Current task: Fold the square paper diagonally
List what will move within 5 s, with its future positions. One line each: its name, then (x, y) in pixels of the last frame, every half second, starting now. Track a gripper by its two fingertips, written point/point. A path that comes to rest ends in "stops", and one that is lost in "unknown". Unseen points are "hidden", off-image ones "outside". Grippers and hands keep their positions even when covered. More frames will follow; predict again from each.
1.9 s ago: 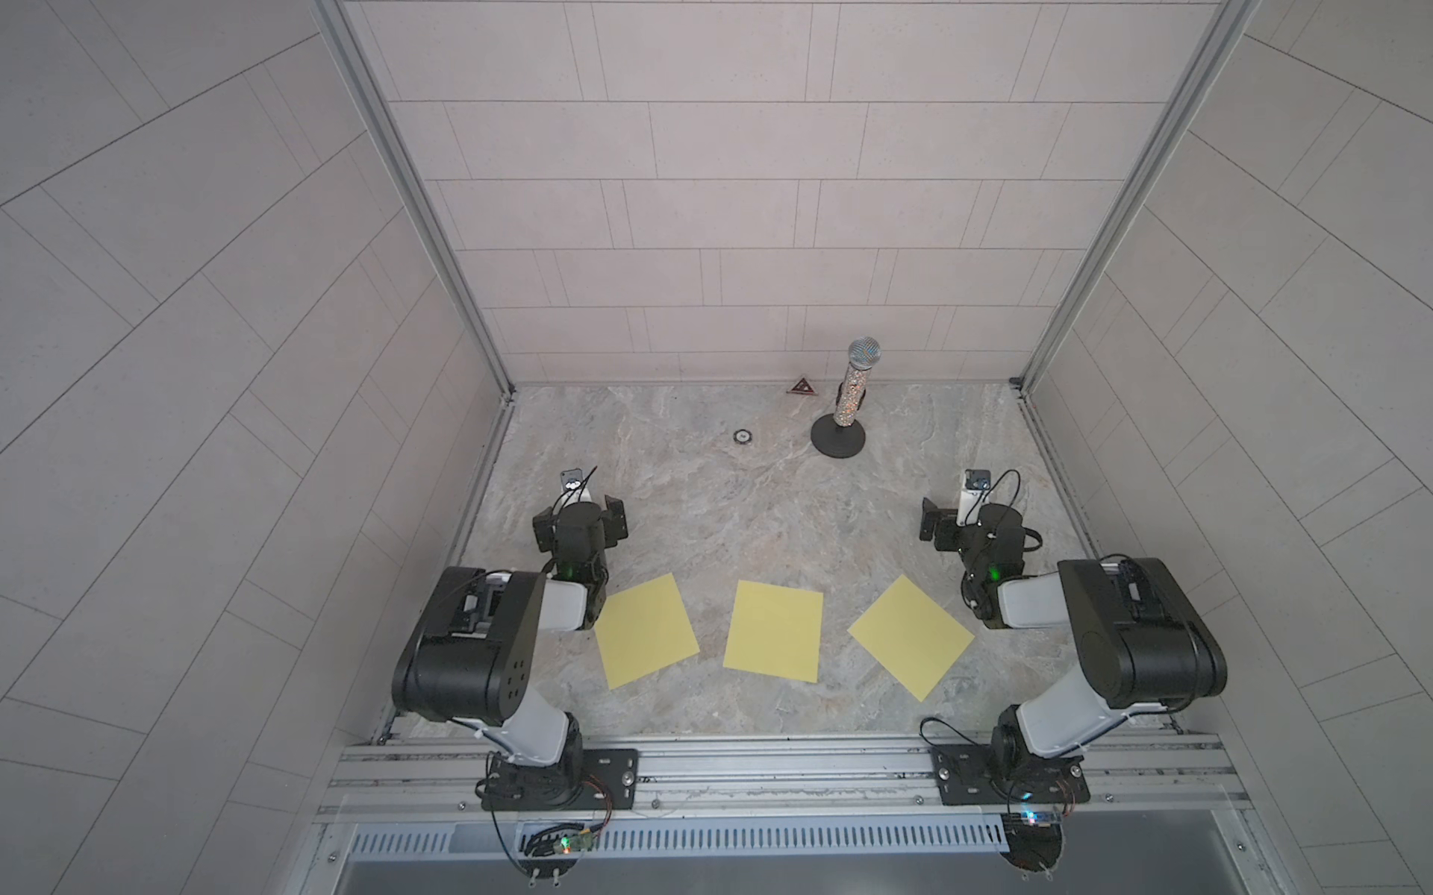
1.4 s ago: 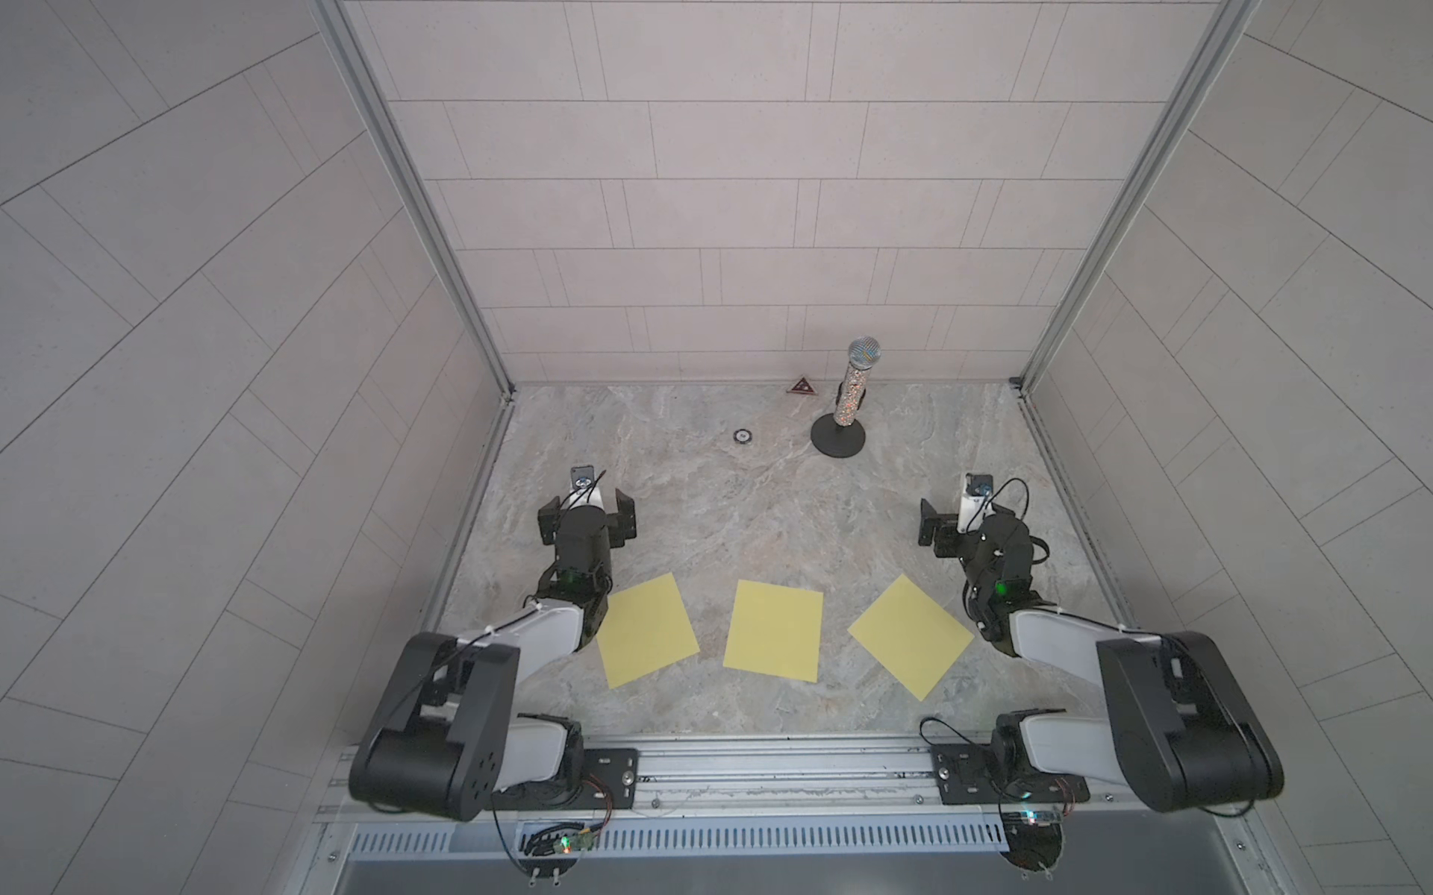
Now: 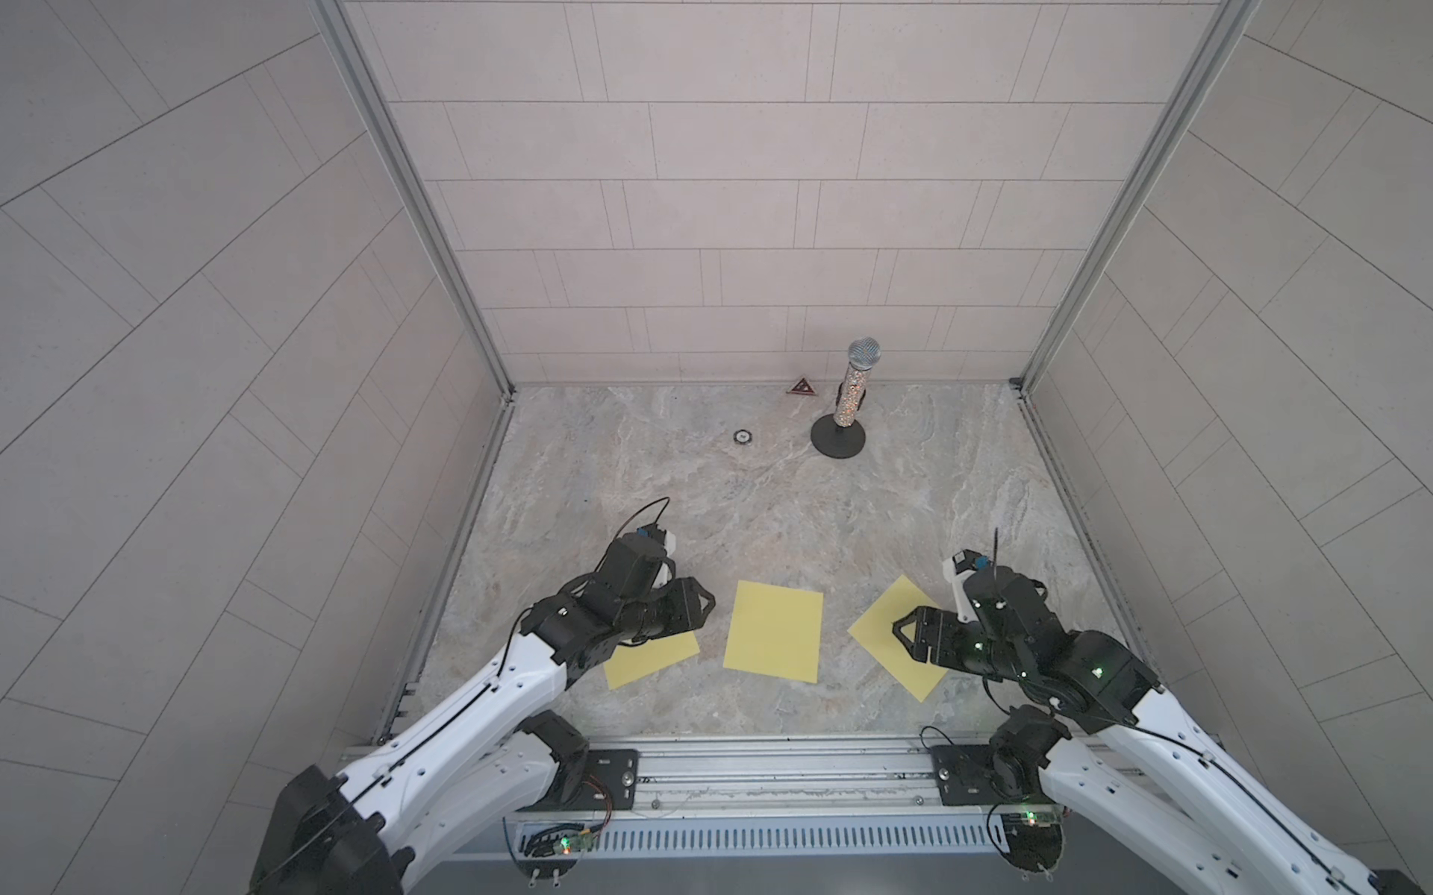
left gripper: (710, 604)/(705, 593) (735, 612)/(733, 601) (746, 609)/(744, 600) (750, 610)/(748, 604) (750, 618)/(747, 611) stops
right gripper: (896, 635)/(900, 620) (844, 672)/(850, 657) (821, 682)/(826, 670) (810, 680)/(814, 666) (805, 678)/(810, 664) (802, 676)/(806, 662) (789, 661)/(794, 650) (777, 645)/(781, 637) (764, 626)/(770, 620) (771, 631)/(777, 624) (778, 635)/(784, 628)

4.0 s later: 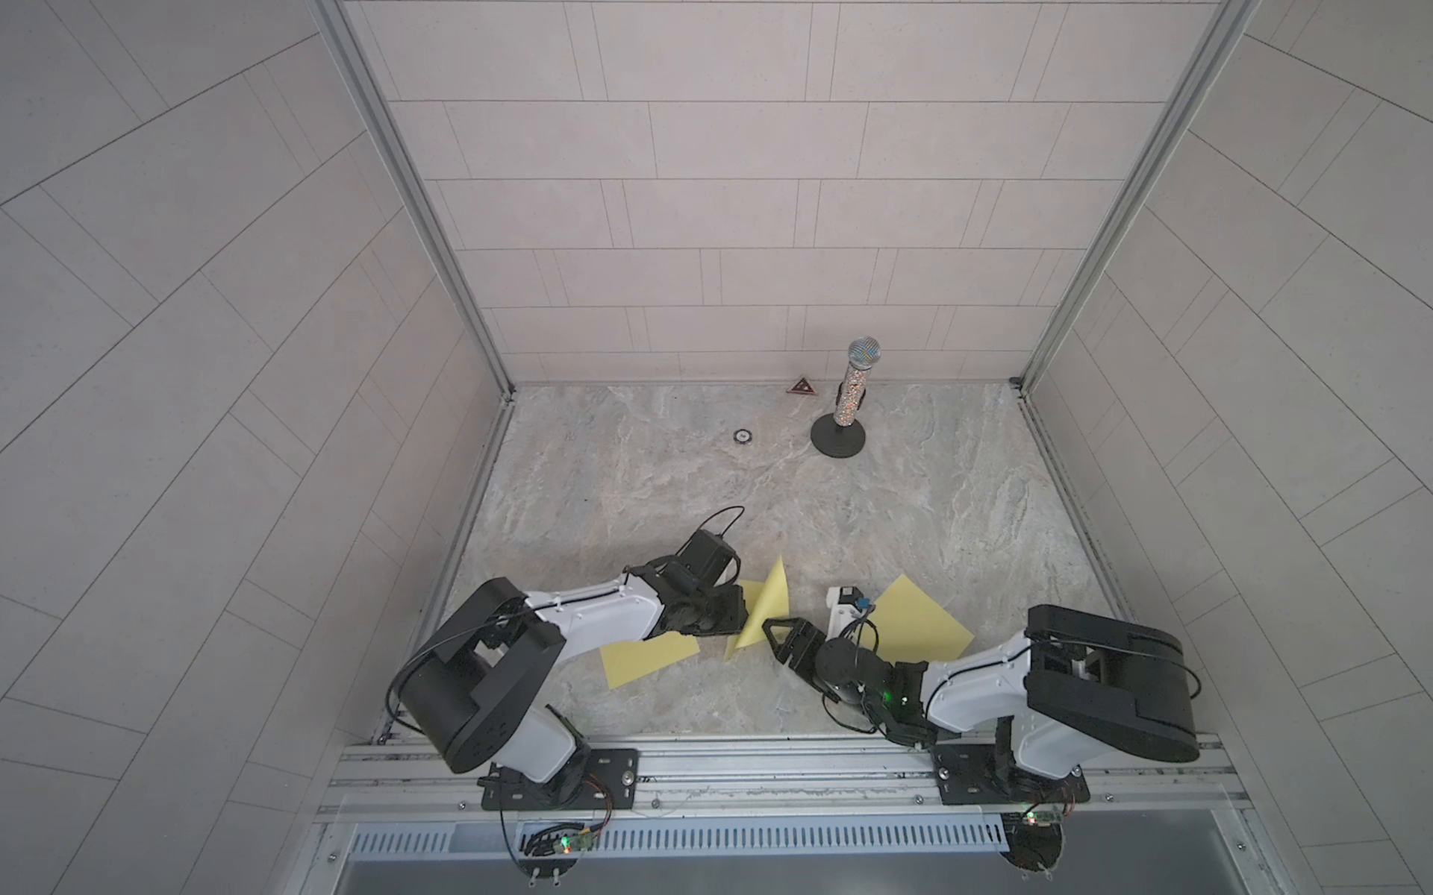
right gripper: (764, 626)/(770, 620) (771, 631)/(777, 624) (778, 635)/(784, 628) (791, 650)/(796, 643) (791, 660)/(798, 653) (792, 664)/(798, 657) (807, 668)/(812, 661) (806, 663)/(811, 657) (799, 658)/(804, 651) stops

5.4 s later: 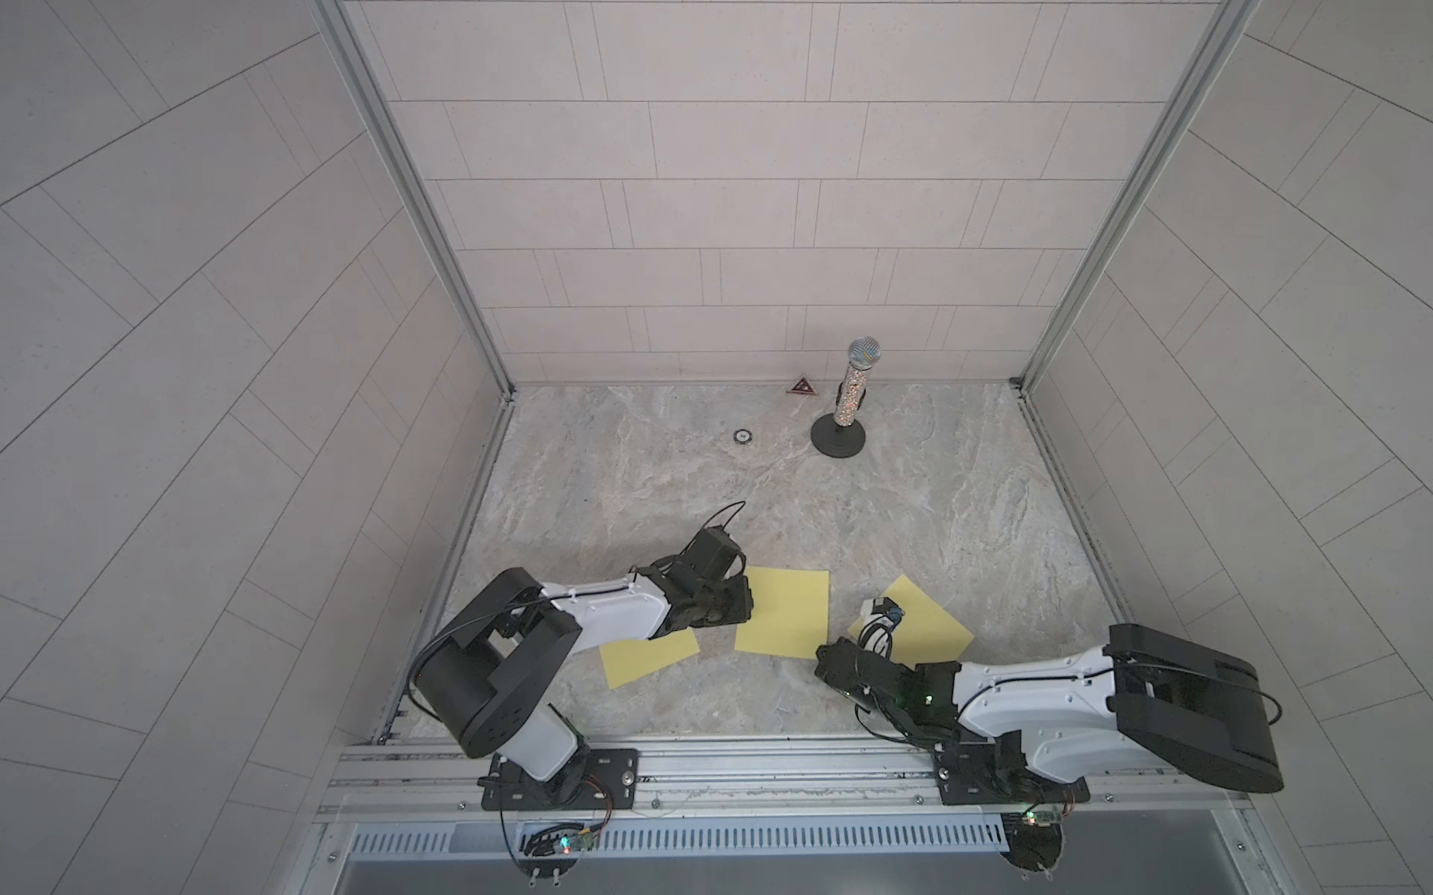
yellow square paper: (781, 613) (802, 573) (793, 584) (802, 614) (806, 611) (809, 598) (809, 594) (805, 592) (801, 590) (796, 587) (790, 584)
left gripper: (752, 611)/(750, 604) (678, 577)/(678, 566) (687, 568)/(685, 559) (711, 573)/(708, 567) (740, 592)/(738, 585) (755, 592)/(753, 585) stops
right gripper: (817, 653)/(822, 647) (828, 593)/(831, 586) (813, 586)/(815, 580) (845, 605)/(848, 599) (852, 605)/(854, 598) (853, 595)/(855, 589) (850, 592)/(852, 585) (843, 589)/(845, 583) (832, 584)/(834, 580) (806, 575)/(808, 571) (779, 566)/(781, 562)

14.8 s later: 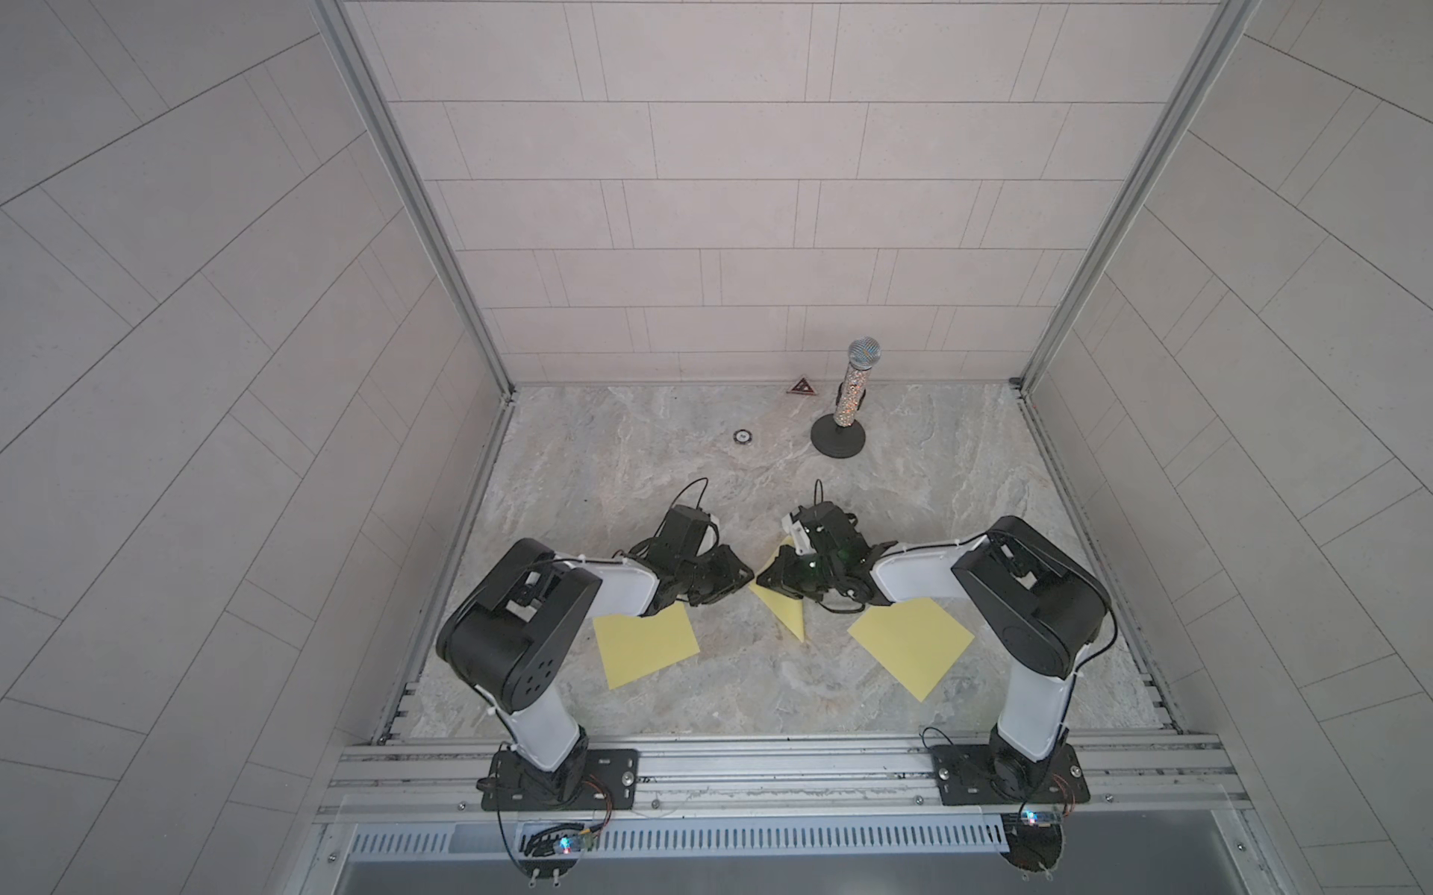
right gripper: (755, 582)/(757, 575) (755, 582)/(757, 575) (755, 582)/(757, 575) (756, 583)/(758, 576) (764, 580)/(766, 573) (781, 577)/(784, 568) (773, 593)/(777, 584) (777, 600)/(780, 591) stops

